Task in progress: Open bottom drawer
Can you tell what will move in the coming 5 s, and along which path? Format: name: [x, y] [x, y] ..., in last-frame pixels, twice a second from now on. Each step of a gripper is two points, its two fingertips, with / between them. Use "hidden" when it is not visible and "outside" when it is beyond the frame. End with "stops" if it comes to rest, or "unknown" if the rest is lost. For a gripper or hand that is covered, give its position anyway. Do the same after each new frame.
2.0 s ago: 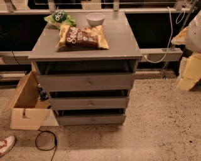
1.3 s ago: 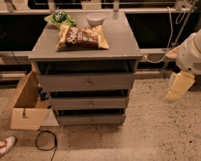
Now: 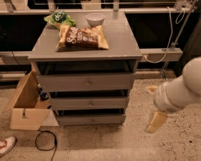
robot gripper with yellow fingers: [146, 88]/[148, 131] [132, 110]/[131, 147] [127, 114]/[126, 148] [123, 115]/[122, 146] [113, 116]/[113, 143] [106, 117]/[107, 141] [105, 117]/[107, 141] [104, 116]/[106, 139] [102, 115]/[106, 137] [100, 113]/[103, 135] [99, 111]/[102, 133]

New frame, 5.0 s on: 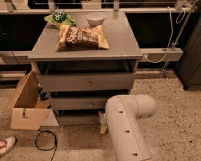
gray bottom drawer: [91, 116] [91, 116] [91, 116] [91, 117] [91, 120] [91, 120] [91, 120] [91, 120] [91, 120] [91, 122] [91, 125]
robot gripper with yellow fingers: [99, 111]/[102, 133] [99, 111]/[100, 132] [99, 112]/[99, 128] [99, 114]/[98, 125] [99, 118]/[99, 127] [100, 115]/[100, 130] [101, 111]/[102, 133] [101, 115]/[103, 137] [102, 119]/[103, 138] [102, 122]/[103, 137] [103, 128]/[103, 138]

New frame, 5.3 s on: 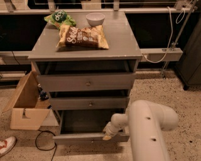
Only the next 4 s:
robot gripper with yellow fingers: [103, 131]/[103, 139] [103, 133]/[103, 141] [103, 134]/[103, 142] [103, 135]/[102, 143] [102, 135]/[102, 143] [103, 135]/[103, 143] [103, 135]/[103, 143] [105, 133]/[105, 149] [106, 131]/[107, 155]

